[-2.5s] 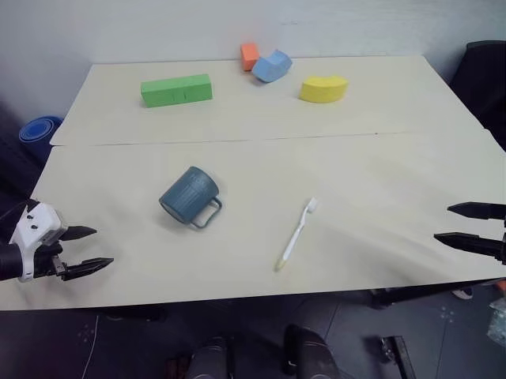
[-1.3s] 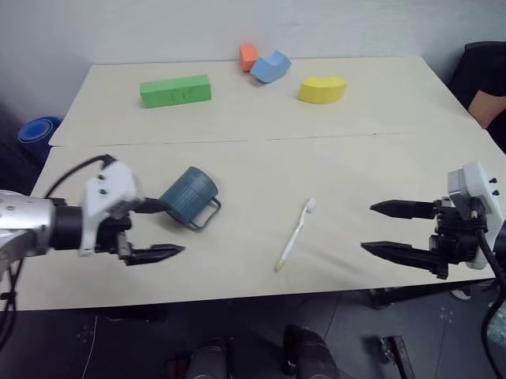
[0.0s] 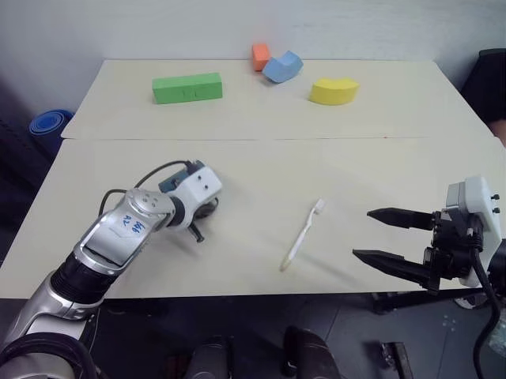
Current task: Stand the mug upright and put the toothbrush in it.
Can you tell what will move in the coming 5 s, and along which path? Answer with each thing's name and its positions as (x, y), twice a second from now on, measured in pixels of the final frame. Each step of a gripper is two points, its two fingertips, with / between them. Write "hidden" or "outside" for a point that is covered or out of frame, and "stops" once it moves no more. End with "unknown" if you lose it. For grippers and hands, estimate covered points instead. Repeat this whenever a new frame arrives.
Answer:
blue mug: (188, 188) (229, 154) (277, 170) (267, 183) (251, 181) (230, 189) (219, 200) (218, 208) (222, 218) (216, 221) (206, 223)
white toothbrush: (304, 235) (304, 235) (304, 235) (307, 235) (307, 235) (306, 235) (303, 235) (302, 235) (301, 235) (297, 234) (289, 232)
left gripper: (213, 197)/(218, 202) (251, 155)/(254, 159) (299, 175)/(302, 179) (282, 194)/(291, 203) (251, 197)/(279, 218) (252, 210)/(273, 233) (246, 224)/(264, 249) (213, 251)/(231, 279) (179, 280)/(197, 310) (147, 263)/(160, 303) (146, 234)/(152, 280)
right gripper: (367, 213)/(353, 251) (371, 211)/(356, 251) (373, 211)/(357, 250) (374, 204)/(357, 241) (361, 202)/(346, 236) (360, 197)/(344, 230) (355, 201)/(339, 233) (342, 207)/(331, 245) (323, 214)/(319, 259) (273, 223)/(274, 263) (229, 233)/(232, 265)

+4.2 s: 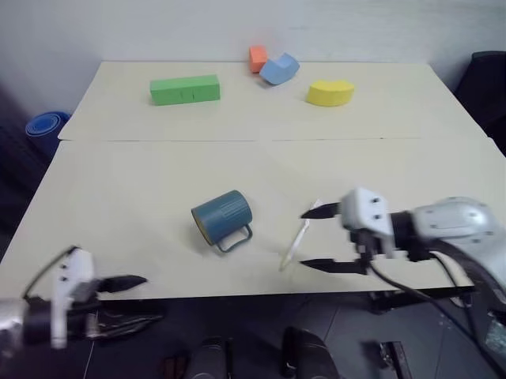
blue mug: (222, 220) (212, 222) (204, 223) (207, 224) (222, 205) (228, 177) (221, 181) (239, 186) (261, 193) (267, 194) (272, 192)
white toothbrush: (301, 235) (294, 233) (289, 232) (287, 232) (285, 232) (283, 232) (283, 232) (287, 234) (298, 236) (302, 236) (311, 235)
left gripper: (148, 280)/(164, 317) (147, 251)/(157, 294) (146, 231)/(153, 276) (145, 224)/(153, 268) (148, 216)/(157, 258) (156, 206)/(167, 246) (159, 203)/(170, 240) (166, 202)/(175, 241) (185, 202)/(191, 241) (187, 202)/(191, 240) (193, 204)/(196, 243)
right gripper: (300, 216)/(299, 262) (256, 227)/(257, 264) (225, 234)/(228, 266) (217, 243)/(220, 261) (216, 231)/(217, 236) (210, 200)/(209, 204) (204, 199)/(196, 211) (221, 204)/(205, 230) (239, 216)/(224, 247) (250, 219)/(233, 250) (285, 214)/(264, 245)

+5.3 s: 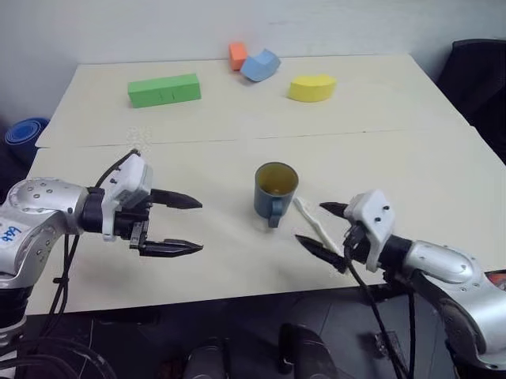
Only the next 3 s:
blue mug: (276, 192) (265, 193) (251, 194) (259, 192) (245, 198) stops
white toothbrush: (320, 233) (319, 234) (315, 235) (330, 133) (284, 138) (256, 161) (241, 174)
left gripper: (202, 206)/(203, 247) (214, 202)/(212, 246) (222, 200)/(218, 246) (217, 189)/(217, 234) (208, 183)/(211, 227) (200, 177)/(205, 220) (197, 171)/(202, 215)
right gripper: (319, 205)/(295, 235) (325, 215)/(307, 231) (313, 226)/(308, 231) (330, 122)/(322, 126) (281, 114)/(268, 120) (251, 118)/(232, 127) (246, 132)/(217, 148)

